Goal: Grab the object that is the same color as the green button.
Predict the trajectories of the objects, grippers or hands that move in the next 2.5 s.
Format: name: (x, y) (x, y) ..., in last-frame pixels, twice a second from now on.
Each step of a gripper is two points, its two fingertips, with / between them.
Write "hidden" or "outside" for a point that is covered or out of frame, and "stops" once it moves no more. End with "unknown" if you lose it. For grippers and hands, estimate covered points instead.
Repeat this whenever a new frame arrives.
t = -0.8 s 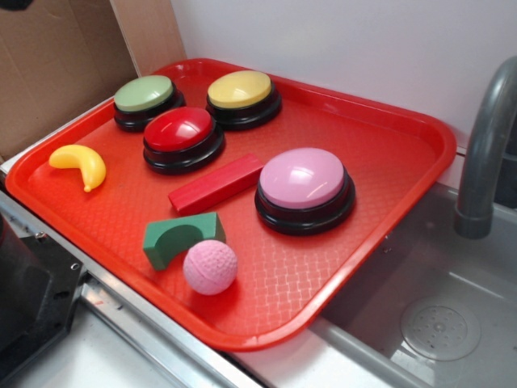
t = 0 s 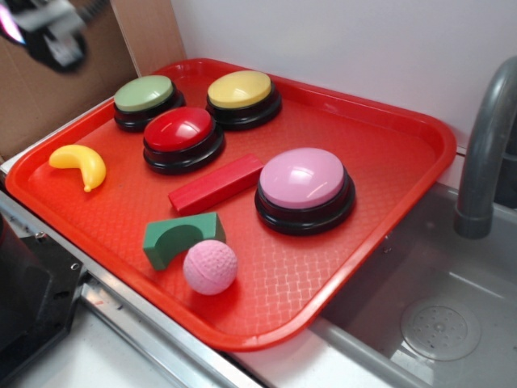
green arch block: (184, 238) (184, 238) (184, 238) (184, 240) (181, 237) (176, 230)
pink dimpled ball: (210, 267) (210, 267) (210, 267) (205, 274) (200, 272) (197, 262)
robot's right gripper: (38, 44)/(75, 64) (127, 128)/(160, 159) (159, 177)/(188, 213) (164, 212)/(192, 251) (156, 223)/(183, 256) (153, 226)/(177, 249)

